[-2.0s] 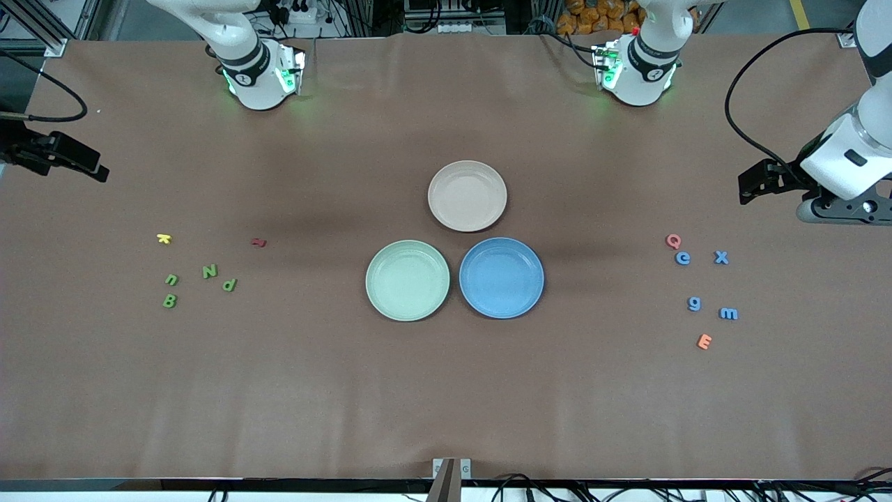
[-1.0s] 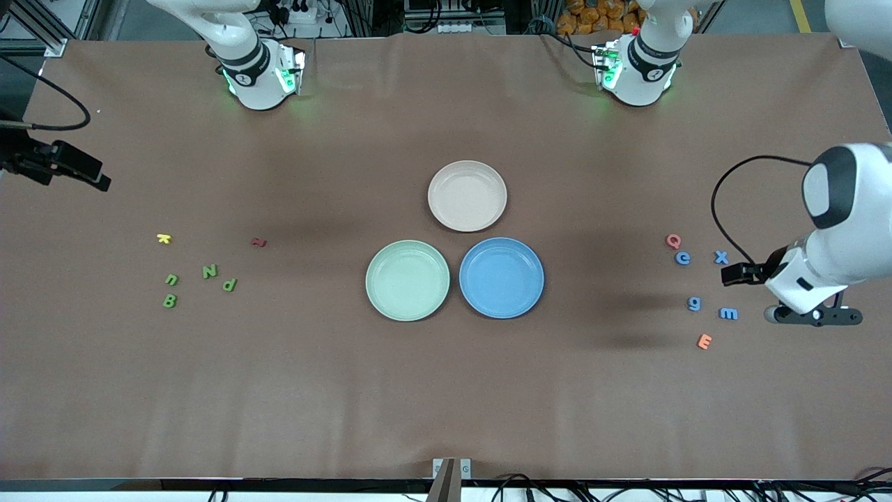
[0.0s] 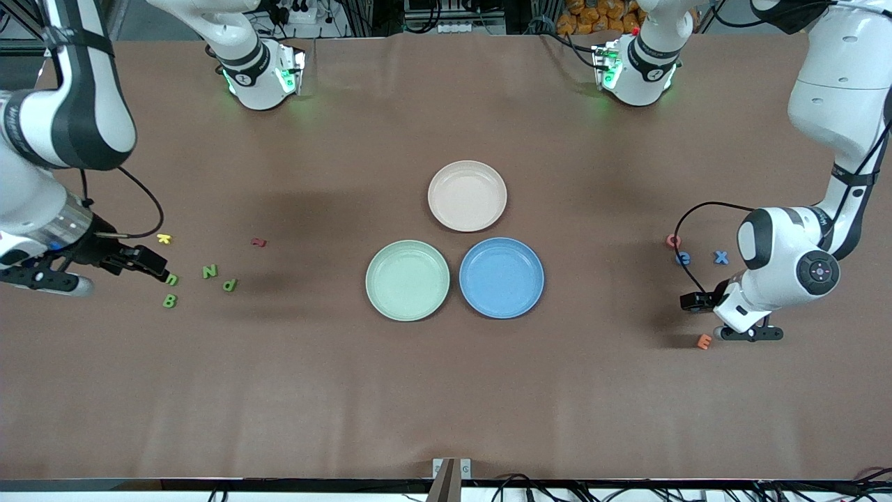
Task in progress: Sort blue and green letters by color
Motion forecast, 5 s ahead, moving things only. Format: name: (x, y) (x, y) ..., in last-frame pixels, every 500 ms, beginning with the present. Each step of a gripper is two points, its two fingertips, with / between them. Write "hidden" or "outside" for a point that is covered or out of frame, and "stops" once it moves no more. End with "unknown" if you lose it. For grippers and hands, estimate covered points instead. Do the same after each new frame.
blue letter g: hidden hidden (694, 304) (694, 304) (695, 306) (685, 309) (625, 303) hidden hidden (516, 272) (516, 272)
robot's left gripper: (685, 307)/(721, 306) (683, 307)/(720, 308) (679, 303)/(716, 303) (680, 303)/(709, 303) (691, 304)/(701, 304) (686, 309)/(697, 308) (621, 303)/(631, 301) (541, 281)/(551, 278) (510, 273)/(530, 267) (528, 281)/(564, 272) (596, 284)/(636, 278)
robot's right gripper: (122, 271)/(164, 277) (143, 285)/(182, 292) (173, 292)/(209, 302) (193, 293)/(226, 303) (204, 289)/(235, 298) (214, 280)/(244, 289) (225, 283)/(245, 290) (232, 286)/(243, 289) (227, 288)/(238, 291) (230, 294)/(242, 299) (324, 288)/(337, 294)

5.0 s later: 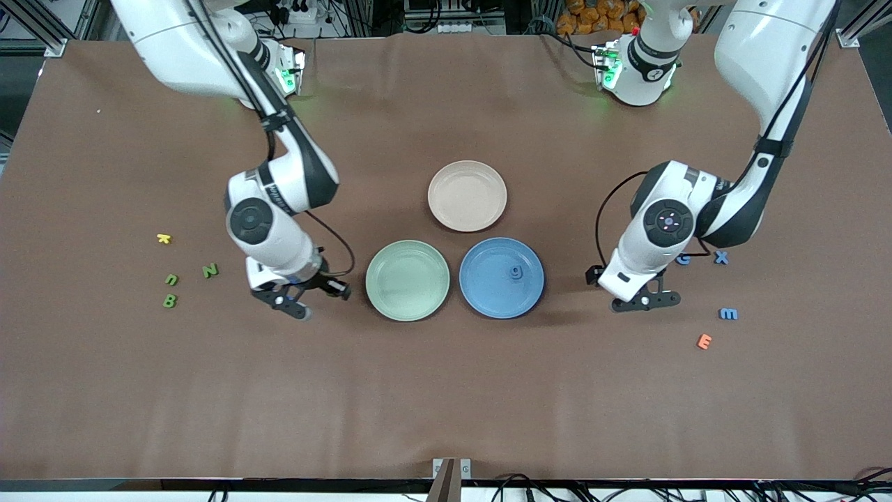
robot's left gripper: (598, 283)/(637, 278) (630, 273)/(669, 274) (654, 267)/(693, 272) (664, 258)/(702, 264) (662, 256)/(698, 261) (661, 254)/(696, 260) (666, 255)/(702, 260) (669, 257)/(696, 262) (676, 261)/(690, 263) (678, 269)/(692, 270) (623, 275)/(637, 275)
robot's right gripper: (327, 288)/(339, 293) (381, 279)/(393, 285) (383, 274)/(402, 284) (355, 285)/(386, 302) (286, 310)/(320, 325) (216, 305)/(253, 312) (159, 272)/(199, 274) (170, 262)/(206, 264) (177, 269)/(213, 271) (187, 273)/(221, 275) (185, 272)/(219, 274)

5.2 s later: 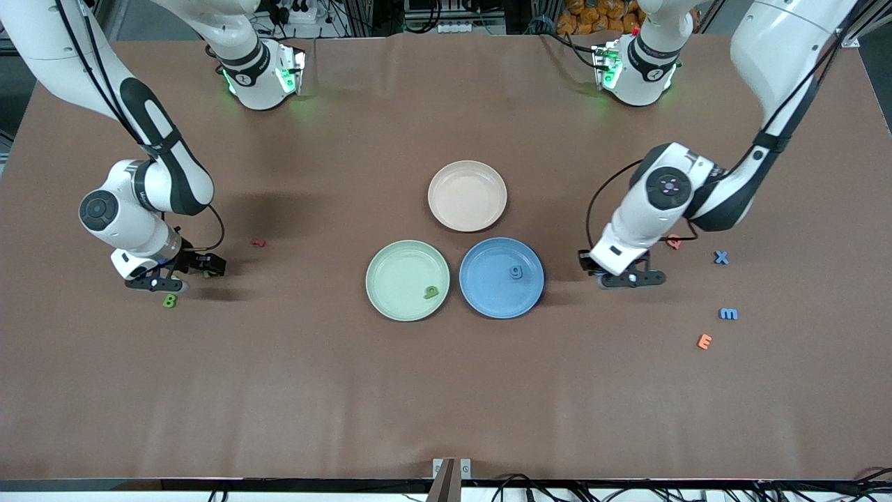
green letter N: (209, 271) (209, 271) hidden hidden hidden hidden hidden hidden (403, 282) stops
robot's left gripper: (590, 273)/(604, 272) (539, 271)/(552, 269) (508, 280)/(521, 276) (500, 283)/(525, 276) (542, 290)/(578, 282) (637, 290)/(677, 288) (669, 266)/(708, 270) (708, 259)/(749, 266) (712, 259)/(750, 264) (704, 257)/(741, 261) (706, 253)/(742, 256)
robot's right gripper: (188, 270)/(221, 272) (190, 268)/(223, 270) (203, 271)/(217, 272) (198, 275)/(213, 275) (192, 282)/(208, 283) (257, 288)/(270, 289) (340, 285)/(353, 287) (375, 279)/(387, 283) (381, 272)/(404, 280) (346, 286)/(382, 297) (256, 317)/(292, 327)

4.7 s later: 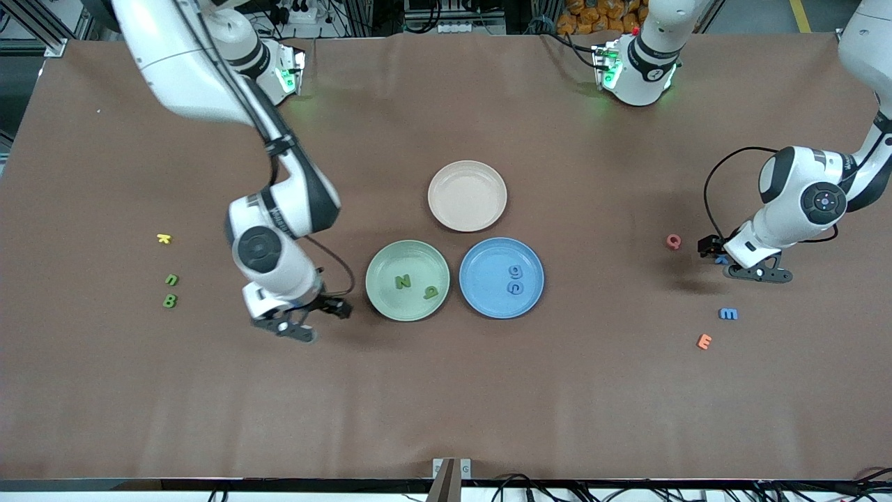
blue letter X: (721, 257) (721, 257) (721, 257) (723, 259) (714, 277) (658, 295) (596, 300) (535, 291) hidden (489, 276) (489, 276)
green letter B: (170, 300) hidden hidden hidden (170, 300) (170, 300) (170, 300) (173, 301) (180, 304) (210, 309) (280, 302)
robot's left gripper: (704, 255)/(741, 258) (706, 251)/(743, 254) (710, 253)/(733, 255) (718, 255)/(729, 256) (707, 274)/(719, 274) (658, 297)/(671, 296) (586, 294)/(597, 292) (529, 292)/(540, 288) (500, 278)/(511, 274) (480, 275)/(503, 268) (518, 306)/(553, 294)
robot's right gripper: (306, 303)/(342, 314) (229, 320)/(265, 329) (161, 311)/(201, 314) (133, 309)/(174, 310) (146, 302)/(184, 302) (152, 301)/(189, 301) (154, 296)/(189, 297) (167, 299)/(187, 299) (174, 300)/(184, 300) (195, 308)/(205, 308) (277, 302)/(288, 304)

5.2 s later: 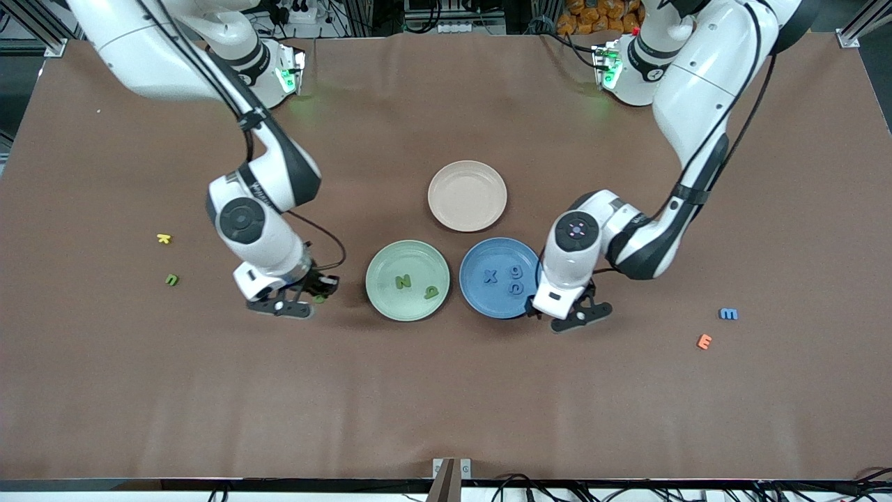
green letter B: (319, 296) (383, 272) stops
robot's left gripper: (539, 315)/(574, 303) (604, 334)/(640, 324) (679, 329)/(718, 325) (726, 307)/(767, 308) (716, 296)/(755, 299) (722, 299)/(761, 306) (713, 309)/(750, 315) (709, 317)/(746, 322) (711, 318)/(748, 323) (726, 320)/(742, 322) (727, 321)/(743, 323)
robot's right gripper: (315, 293)/(325, 294) (379, 269)/(389, 270) (381, 269)/(405, 275) (309, 289)/(346, 297) (216, 301)/(253, 307) (146, 290)/(184, 296) (117, 289)/(154, 295) (142, 283)/(177, 288) (153, 274)/(186, 279) stops

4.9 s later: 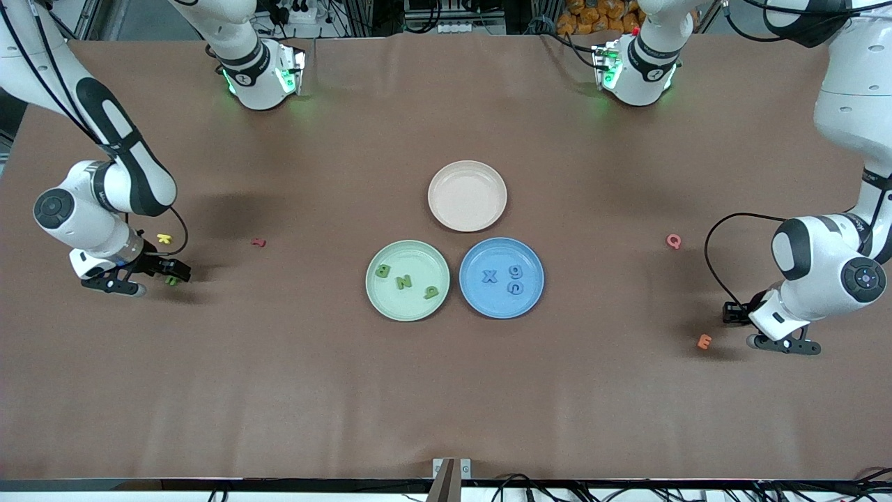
green letter u: (171, 279) (171, 279) (171, 279) hidden hidden hidden (392, 282) stops
robot's left gripper: (726, 320)/(743, 322) (725, 325)/(742, 326) (663, 333)/(679, 331) (563, 316)/(579, 313) (496, 283)/(511, 280) (480, 277)/(507, 271) (548, 317)/(585, 307) (597, 332)/(634, 323) (636, 319)/(675, 314) (651, 266)/(692, 264) (678, 234)/(723, 232)
robot's right gripper: (154, 273)/(186, 278) (161, 275)/(187, 279) (170, 279)/(179, 280) (186, 287)/(195, 288) (259, 292)/(269, 294) (327, 281)/(338, 283) (383, 275)/(393, 278) (374, 273)/(406, 280) (322, 300)/(359, 306) (233, 327)/(273, 329) (132, 332)/(174, 333)

